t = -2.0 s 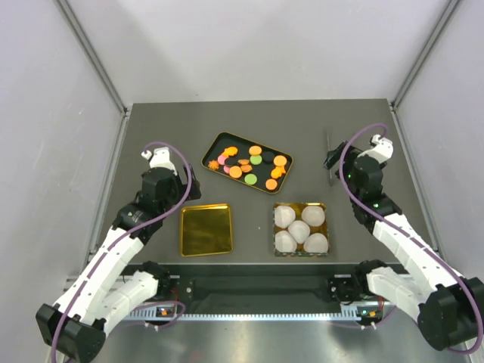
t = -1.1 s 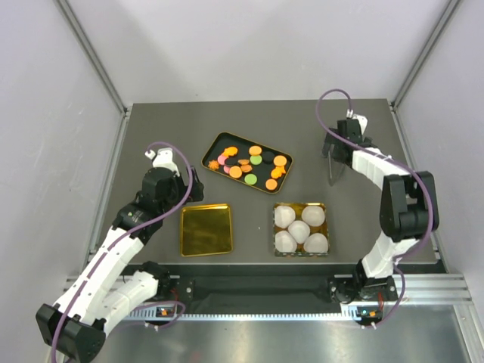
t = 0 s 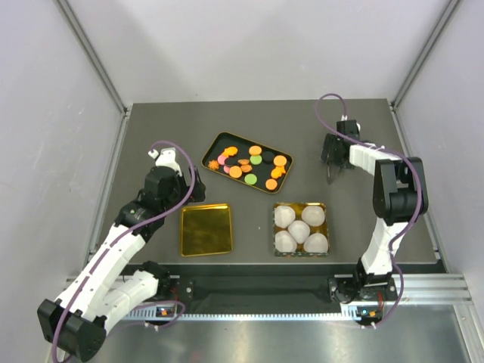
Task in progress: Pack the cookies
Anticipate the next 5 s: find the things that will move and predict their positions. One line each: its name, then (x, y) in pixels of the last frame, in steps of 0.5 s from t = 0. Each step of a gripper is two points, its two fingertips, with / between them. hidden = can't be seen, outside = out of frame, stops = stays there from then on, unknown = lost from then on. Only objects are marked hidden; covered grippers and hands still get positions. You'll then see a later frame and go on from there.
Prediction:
metal tongs: (329, 157) (331, 152) (333, 148) (335, 144) (299, 151) (261, 163) (258, 170) (258, 173) (258, 174) (258, 173) (262, 168)
robot's right gripper: (325, 161)/(342, 166) (329, 162)/(338, 165) (334, 149)/(344, 151) (334, 148)/(342, 150) (303, 156)/(312, 156) (262, 167)/(271, 164) (257, 176)/(265, 173) (258, 177)/(266, 174) (259, 179)/(267, 176) (260, 178)/(265, 176) (263, 173)/(267, 171)

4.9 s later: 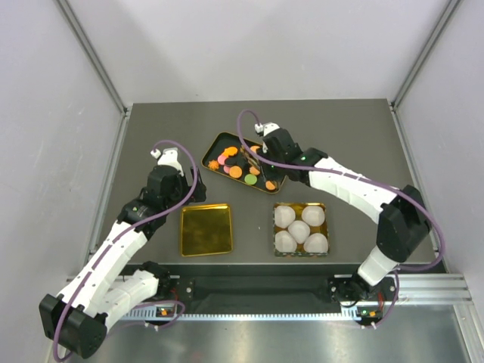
metal tongs: (262, 168) (266, 168) (277, 173) (297, 192) (308, 214) (312, 227) (310, 224) (298, 204) (283, 180) (279, 177) (274, 175)
orange leaf-shaped cookie: (247, 153) (249, 153) (259, 159) (275, 176) (284, 199) (288, 214) (283, 216) stops
robot's right gripper: (263, 173)/(267, 172) (267, 177)/(271, 175) (281, 178)/(285, 176) (300, 198)/(304, 196) (313, 221)/(317, 219) (316, 232)/(321, 230) (312, 230)/(320, 227) (301, 208)/(311, 205) (282, 182)/(292, 180) (275, 180)/(285, 177) (275, 180)/(283, 178)

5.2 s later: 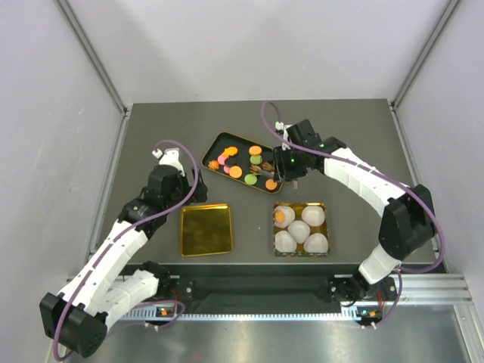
metal tongs: (274, 175) (273, 175) (280, 170) (302, 182) (331, 222) (333, 229) (323, 220) (300, 195) (271, 172) (252, 162) (248, 166)
orange swirl cookie: (255, 170) (257, 169) (263, 161) (283, 167) (314, 207) (316, 216) stops
robot's right gripper: (275, 180)/(284, 178) (275, 182)/(282, 180) (279, 172)/(286, 170) (313, 190)/(320, 189) (335, 232)/(342, 232) (333, 235)/(344, 234) (328, 222)/(339, 221) (300, 199)/(309, 198) (270, 177)/(279, 175) (252, 171)/(264, 168) (248, 174)/(256, 172)

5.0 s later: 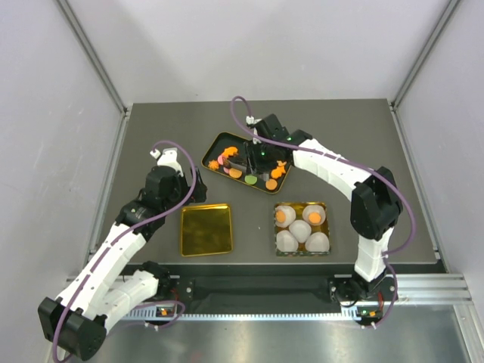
metal tongs: (247, 166) (249, 166) (270, 162) (319, 219) (328, 243) (328, 244) (320, 230) (292, 191) (259, 169) (250, 171) (249, 174)
black round cookie: (231, 162) (235, 159) (249, 148) (295, 200) (304, 228) (303, 230) stops
robot's right gripper: (248, 174)/(256, 171) (252, 171)/(258, 169) (275, 170)/(282, 168) (324, 227)/(331, 226) (332, 250)/(339, 249) (330, 250)/(340, 249) (328, 241)/(340, 239) (289, 193)/(299, 191) (257, 173)/(266, 170) (251, 176)/(261, 173) (251, 179)/(259, 177)

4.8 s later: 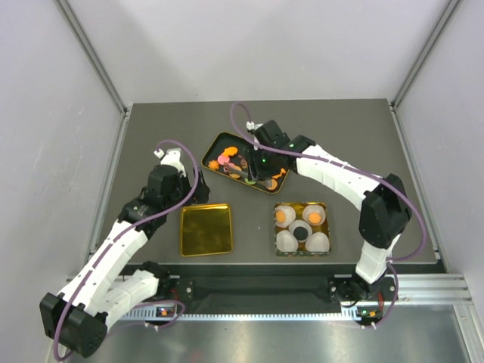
metal tongs: (249, 174) (248, 175) (249, 175) (248, 176) (250, 175) (267, 171) (309, 200) (324, 242) (319, 248) (317, 246) (316, 239)
orange round cookie: (235, 172) (235, 172) (235, 172) (236, 172) (237, 169) (247, 161) (277, 182) (292, 228) (288, 237) (286, 241) (285, 242)
robot's right gripper: (250, 179)/(260, 176) (249, 181)/(259, 178) (251, 180)/(260, 177) (251, 182)/(260, 179) (253, 182)/(260, 180) (264, 170)/(271, 167) (312, 204)/(319, 201) (329, 248)/(336, 245) (323, 254)/(331, 251) (320, 252)/(329, 248) (320, 248)/(330, 245)

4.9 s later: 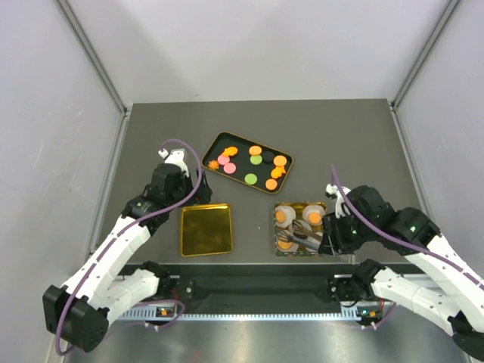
metal tongs: (318, 244) (298, 198) (287, 179) (276, 177) (270, 179) (268, 181) (267, 182) (271, 180) (272, 179) (271, 182) (271, 184)
robot's right gripper: (320, 250)/(330, 246) (299, 203)/(310, 199) (288, 185)/(297, 182) (279, 186)/(288, 182) (270, 186)/(279, 182) (268, 186)/(278, 183) (268, 188)/(277, 184) (272, 186)/(281, 183) (274, 184)/(282, 181) (272, 186)/(281, 183) (272, 189)/(281, 185)

